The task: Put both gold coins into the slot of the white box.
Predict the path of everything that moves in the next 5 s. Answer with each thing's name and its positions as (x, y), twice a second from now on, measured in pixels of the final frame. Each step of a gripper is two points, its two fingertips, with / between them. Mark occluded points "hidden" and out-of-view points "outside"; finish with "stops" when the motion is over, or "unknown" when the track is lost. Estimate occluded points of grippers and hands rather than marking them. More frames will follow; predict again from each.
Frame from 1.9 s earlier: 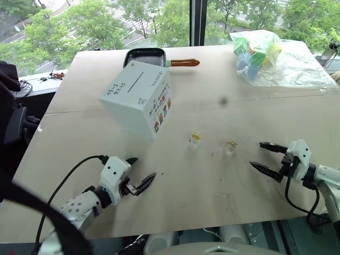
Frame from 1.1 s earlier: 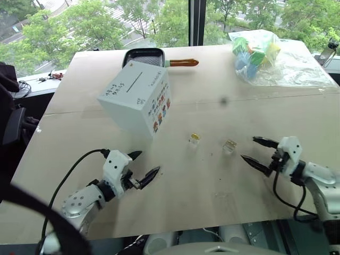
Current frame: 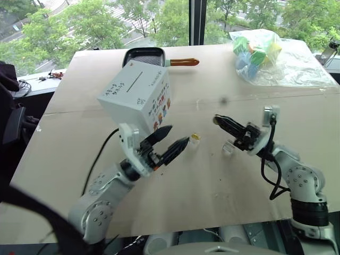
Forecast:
gold coin: (217, 120) (196, 113) (192, 113) (188, 114) (164, 104) (141, 64) (132, 80) (127, 80) hidden hidden hidden
left gripper: (172, 126)/(190, 137) (186, 108)/(188, 109) (185, 110)/(186, 111) (184, 112)/(185, 113) (162, 105)/(164, 106) (140, 64)/(142, 66) (131, 80)/(133, 81) (128, 86)/(132, 90) (135, 113)/(144, 125) (142, 139)/(157, 160) (136, 141)/(153, 161)
right gripper: (216, 115)/(214, 118) (195, 107)/(194, 109) (197, 105)/(196, 107) (198, 103)/(197, 106) (220, 103)/(216, 109) (217, 76)/(211, 94) (207, 69)/(201, 91) (205, 73)/(199, 95) (200, 97)/(193, 115) (195, 120)/(187, 135) (189, 131)/(187, 137)

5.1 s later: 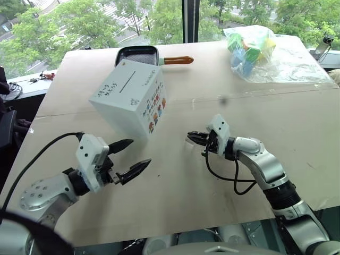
gold coin: (192, 136) (185, 106) (177, 79) (173, 80) (172, 78) (174, 76) (173, 81) (177, 81) (180, 81) (151, 70) (137, 77)
left gripper: (134, 140)/(151, 159) (147, 105)/(159, 115) (162, 75)/(163, 77) (166, 80)/(168, 82) (168, 83)/(171, 86) (171, 81)/(173, 83) (173, 80)/(174, 82) (175, 79)/(177, 81) (177, 79)/(179, 81) (150, 68)/(151, 70) (136, 76)/(138, 77)
right gripper: (188, 133)/(187, 136) (183, 101)/(182, 103) (177, 70)/(175, 72) (173, 70)/(171, 73) (171, 68)/(170, 71) (173, 67)/(172, 70) (171, 74)/(169, 77) (168, 80)/(166, 82) (165, 86)/(163, 88) (191, 78)/(182, 89) (195, 70)/(185, 88)

